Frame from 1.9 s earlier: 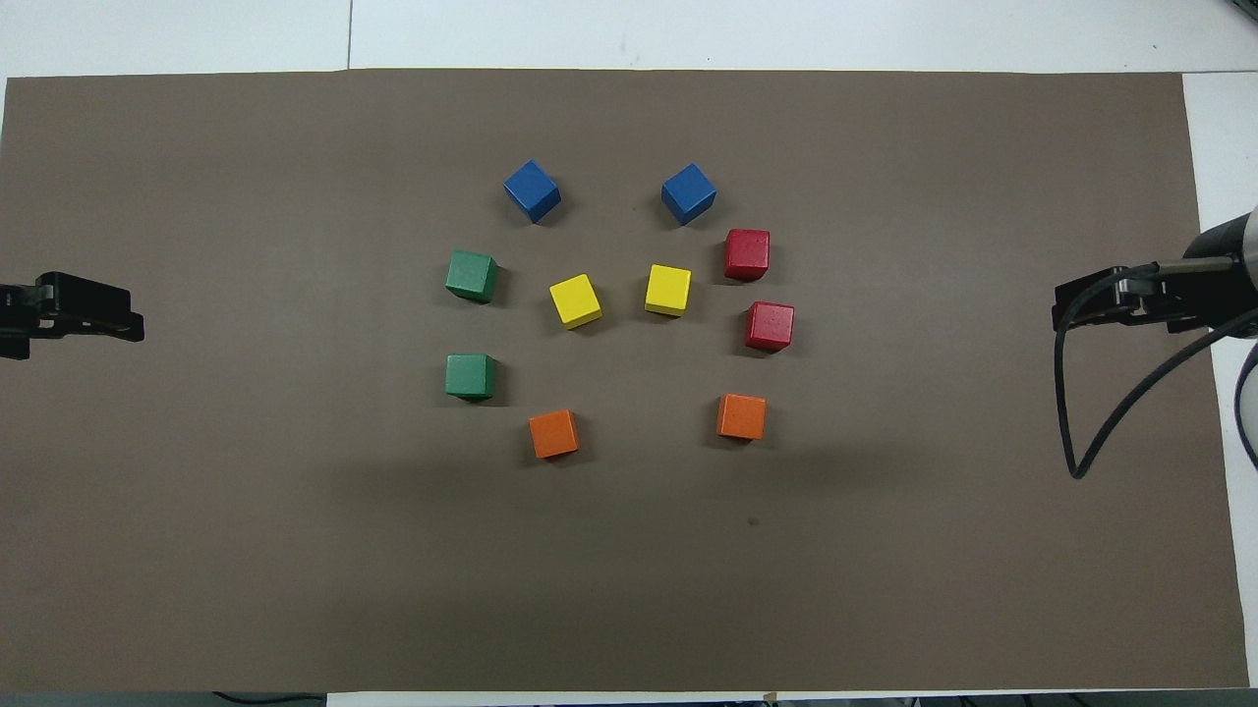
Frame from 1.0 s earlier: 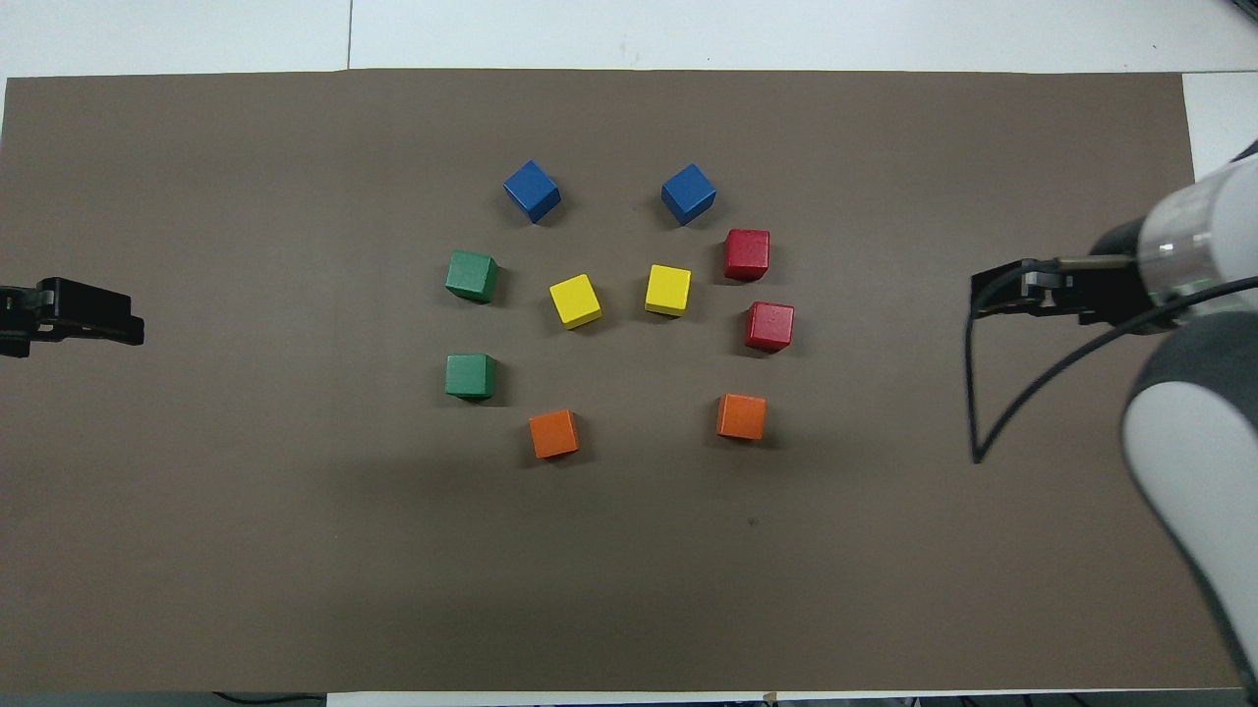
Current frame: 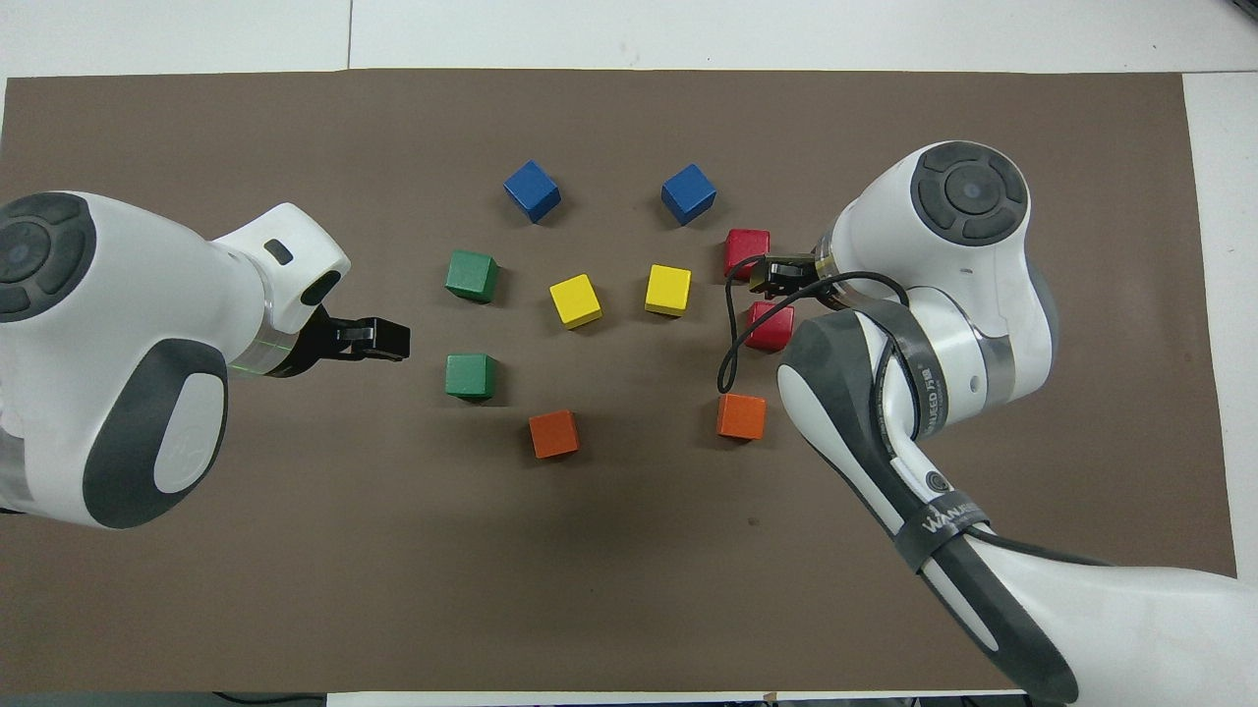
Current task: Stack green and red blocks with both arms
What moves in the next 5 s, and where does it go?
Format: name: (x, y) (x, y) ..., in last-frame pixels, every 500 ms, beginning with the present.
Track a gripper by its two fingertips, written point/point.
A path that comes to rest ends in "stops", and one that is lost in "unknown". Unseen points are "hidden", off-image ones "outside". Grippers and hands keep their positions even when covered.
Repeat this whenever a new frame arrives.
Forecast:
green block: (468, 375) (468, 375) (468, 375) (468, 375) (468, 375) (468, 375) (468, 375) (468, 375) (471, 376) (343, 355) (163, 336)
red block: (769, 326) (769, 326) (769, 326) (769, 326) (769, 326) (769, 326) (774, 325) (880, 283) (949, 275) (953, 287) (947, 295)
robot's left gripper: (394, 343)/(310, 346) (399, 352)/(317, 354) (408, 364)/(330, 362) (440, 361)/(365, 356) (466, 353)/(394, 348) (492, 356)/(422, 353) (503, 366)/(435, 363) (509, 375)/(441, 371) (496, 378)/(457, 376) (452, 348)/(410, 349) (181, 333)/(133, 337)
robot's right gripper: (847, 296)/(771, 288) (808, 294)/(738, 285) (792, 298)/(724, 289) (793, 299)/(725, 290) (804, 302)/(734, 292) (805, 307)/(736, 298) (797, 320)/(748, 313) (933, 253)/(889, 256) (989, 260)/(947, 265) (979, 267)/(938, 275) (970, 279)/(931, 286)

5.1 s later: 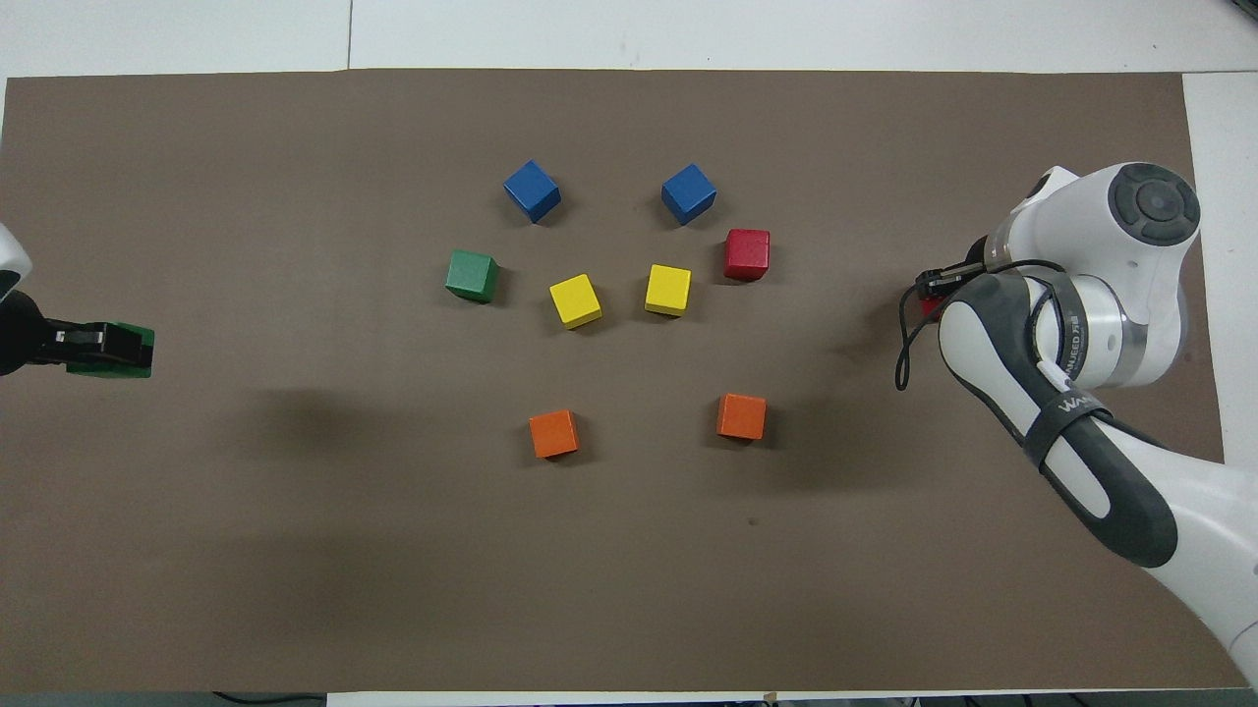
green block: (122, 352) (146, 383) (164, 387) (181, 395) stops
red block: (747, 253) (747, 253) (747, 253) (747, 253) hidden hidden (747, 253) (747, 253) (750, 253) (826, 251) (973, 252)
robot's left gripper: (143, 353)/(96, 354) (168, 387)/(126, 386) (191, 392)/(151, 391) (200, 397)/(161, 396) (205, 398)/(166, 398) (199, 392)/(141, 391) (185, 307)/(105, 297) (394, 287)/(319, 273) (463, 277)/(394, 259) (480, 276)/(414, 259) (483, 272)/(418, 256)
robot's right gripper: (969, 281)/(930, 288) (1003, 272)/(932, 285) (967, 218)/(880, 221) (867, 189)/(787, 188) (810, 186)/(736, 182) (797, 205)/(726, 202) (787, 227)/(719, 225) (784, 239)/(717, 237) (776, 245)/(724, 244) (825, 238)/(782, 237) (1010, 236)/(963, 241)

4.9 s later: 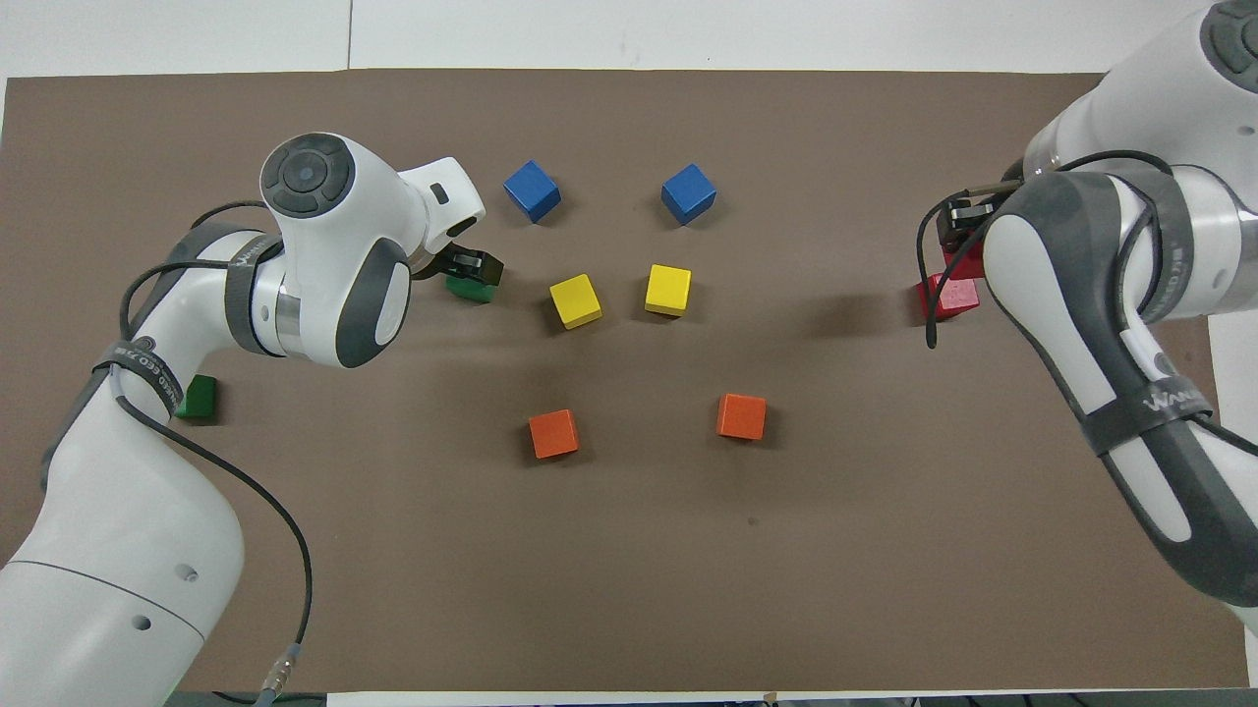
green block: (472, 275) (472, 275) (472, 275) (448, 281) (323, 281) (176, 332) (132, 368) (146, 381) stops
red block: (971, 251) (985, 254) (971, 275) stops
robot's left gripper: (482, 272)/(416, 256) (502, 278)/(437, 263) (496, 280)/(442, 268) (483, 285)/(445, 277) (330, 283)/(284, 281) (168, 344)/(124, 341) (156, 379)/(114, 379) (166, 384)/(124, 385) (172, 388)/(130, 390) (173, 388)/(131, 391) (165, 380)/(90, 383)
robot's right gripper: (999, 235)/(950, 240) (1008, 243)/(964, 249) (993, 254)/(950, 261) (987, 261)/(946, 269) (986, 272)/(944, 280) (988, 270)/(947, 277) (987, 269)/(946, 277) (986, 269)/(945, 277) (992, 267)/(941, 277) (1006, 264)/(934, 278) (1037, 262)/(958, 276)

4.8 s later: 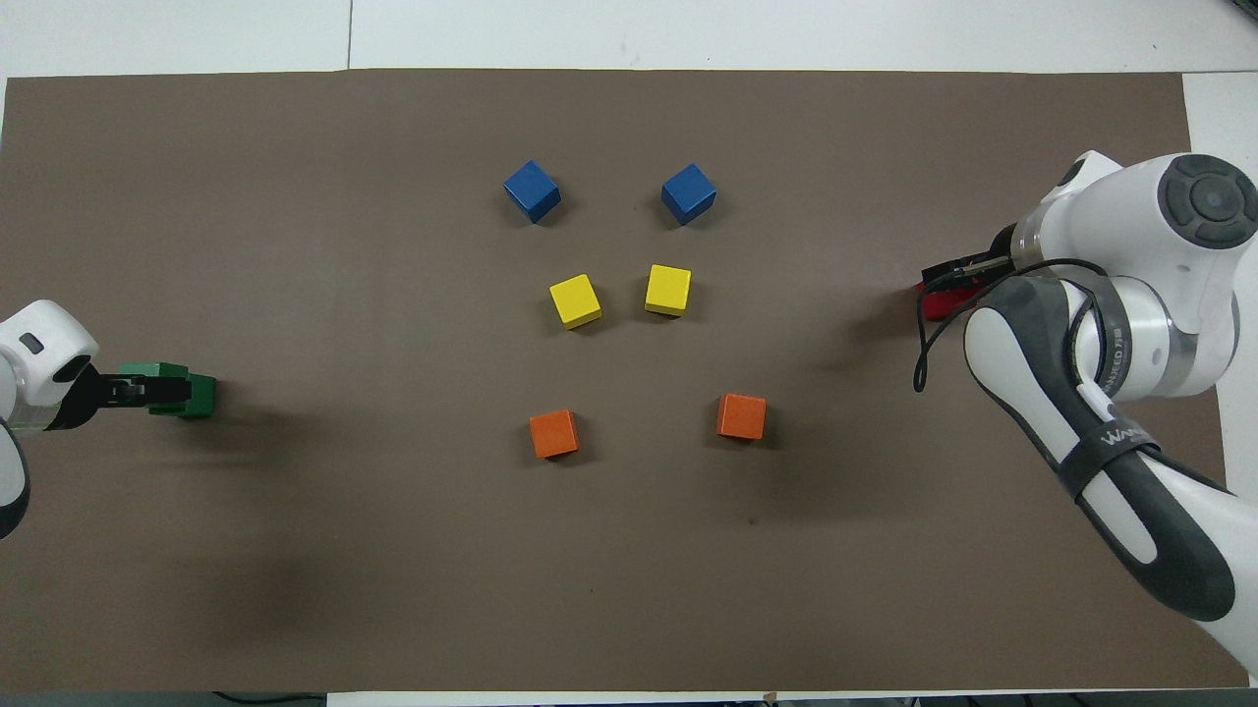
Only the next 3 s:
robot's left gripper: (179, 387)/(113, 391) (120, 361)/(40, 363) (67, 320)/outside (89, 289)/outside (111, 305)/(9, 319) (113, 317)/(7, 328) (101, 349)/outside
robot's right gripper: (1010, 266)/(937, 280) (1088, 267)/(997, 283) (1198, 317)/(1087, 335) (1225, 324)/(1111, 341) (1248, 331)/(1131, 346) stops

